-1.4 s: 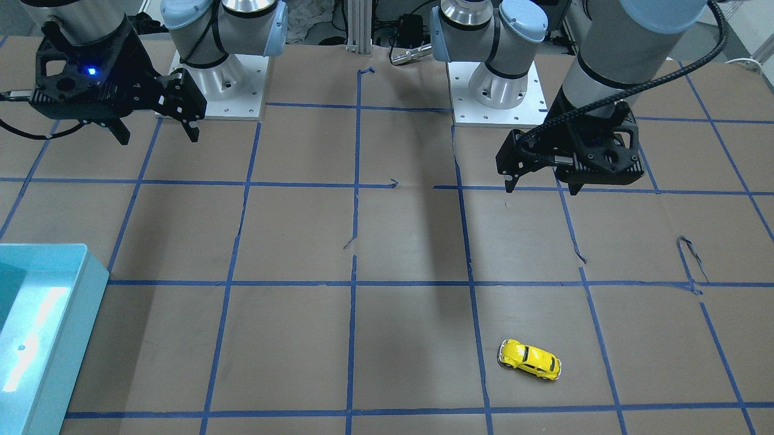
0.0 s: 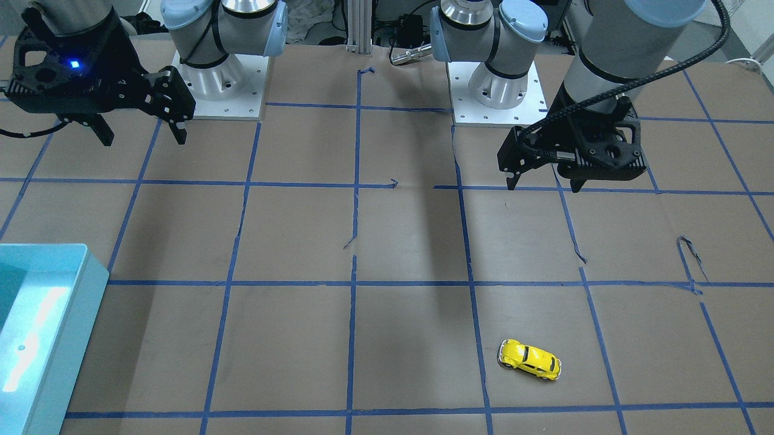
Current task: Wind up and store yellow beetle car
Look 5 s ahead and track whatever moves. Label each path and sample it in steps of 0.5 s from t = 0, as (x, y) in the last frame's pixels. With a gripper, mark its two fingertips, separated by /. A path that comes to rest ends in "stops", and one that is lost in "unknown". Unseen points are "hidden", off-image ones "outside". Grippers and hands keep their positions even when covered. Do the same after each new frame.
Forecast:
robot's left gripper: (572, 182)/(514, 180) (572, 182)/(514, 180) (572, 182)/(514, 180) (572, 181)/(514, 179) (585, 190)/(528, 192) (592, 220)/(549, 243) (569, 256)/(555, 299) (551, 299)/(545, 343) (540, 318)/(534, 362) (537, 327)/(531, 370) (536, 344)/(533, 375)

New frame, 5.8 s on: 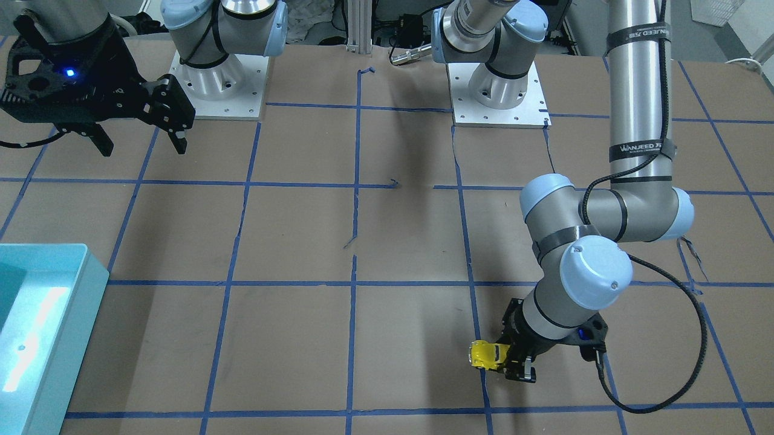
yellow beetle toy car: (499, 358) (484, 353) (468, 348) (480, 349) (503, 351) (532, 353) (567, 352) (580, 352) (582, 353) (580, 355) (568, 359)
robot's left gripper: (503, 344)/(506, 367) (459, 333)/(463, 355) (460, 333)/(463, 355) (473, 336)/(476, 358) (508, 339)/(512, 361) (535, 340)/(538, 362) (570, 340)/(573, 362) (596, 340)/(600, 362) (602, 331)/(614, 377) (596, 334)/(606, 376) (583, 348)/(588, 371)

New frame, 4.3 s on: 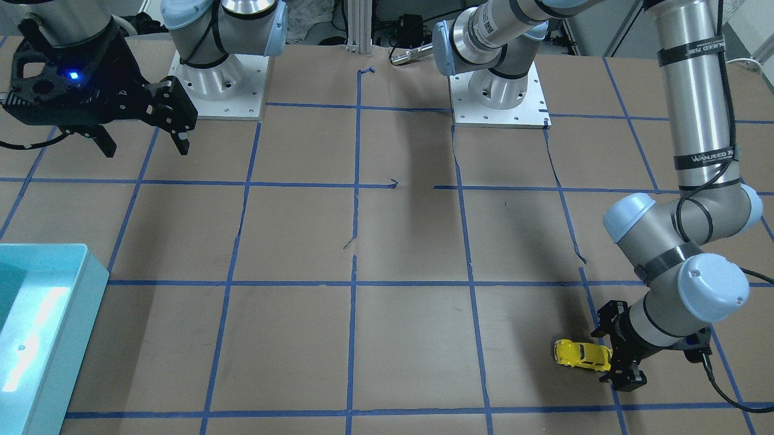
yellow beetle toy car: (584, 354) (573, 358) (561, 361) (492, 356) (496, 357) (514, 360) (534, 360) (525, 360) (501, 359) (478, 358) (299, 356)
robot's left gripper: (599, 332)/(610, 377) (588, 346)/(594, 370) (543, 349)/(549, 372) (487, 343)/(491, 366) (492, 344)/(496, 366) (517, 347)/(520, 370) (550, 348)/(554, 370) (573, 347)/(579, 370) (578, 341)/(588, 376) (590, 343)/(603, 388) (619, 337)/(611, 380)

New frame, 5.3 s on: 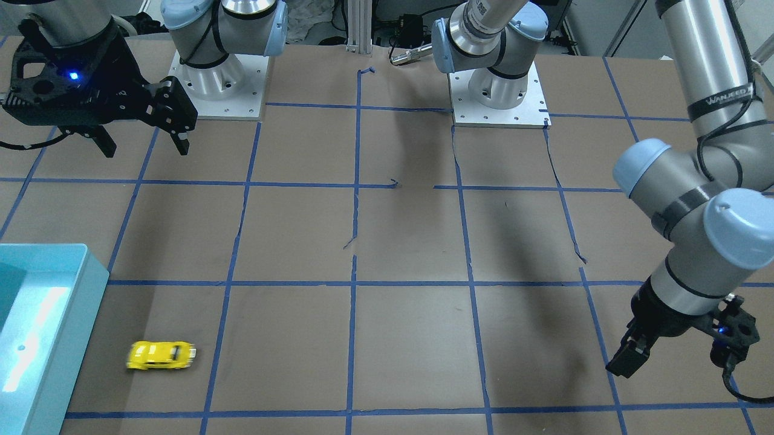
yellow beetle toy car: (161, 355) (147, 355) (132, 354) (128, 354) (128, 354) (125, 352) (121, 350) (117, 347) (73, 339) (19, 329) (12, 324)
robot's left gripper: (652, 312)/(626, 348) (702, 255)/(649, 278) (638, 227)/(572, 233) (598, 219)/(536, 219) (581, 215)/(521, 211) (577, 214)/(518, 210) (577, 211)/(519, 206) (584, 208)/(524, 203) stops
robot's right gripper: (184, 150)/(117, 153) (182, 153)/(114, 167) (149, 184)/(94, 223) (113, 255)/(88, 308) (125, 307)/(108, 357) (133, 322)/(118, 369) (136, 327)/(122, 369) (125, 336)/(116, 360) (79, 326)/(65, 353) outside (2, 302)/outside

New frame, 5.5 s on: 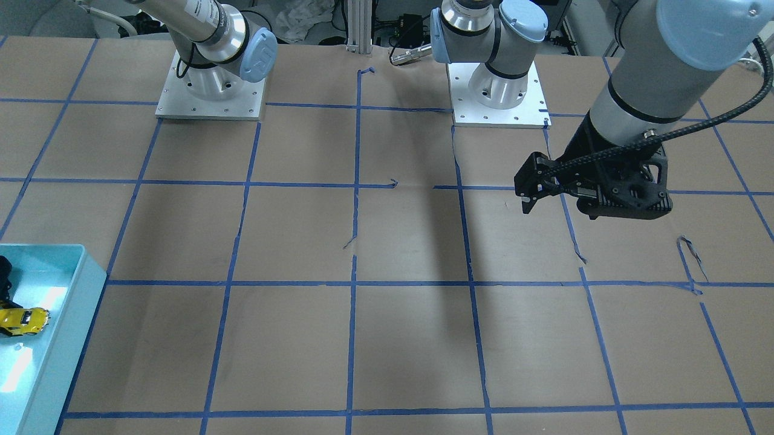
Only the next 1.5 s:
robot's left gripper: (590, 208)/(530, 203) (591, 207)/(531, 202) (596, 203)/(534, 199) (605, 203)/(544, 199)
robot's right gripper: (17, 313)/(8, 336) (6, 291)/outside (121, 273)/(54, 310) (218, 216)/(149, 230)

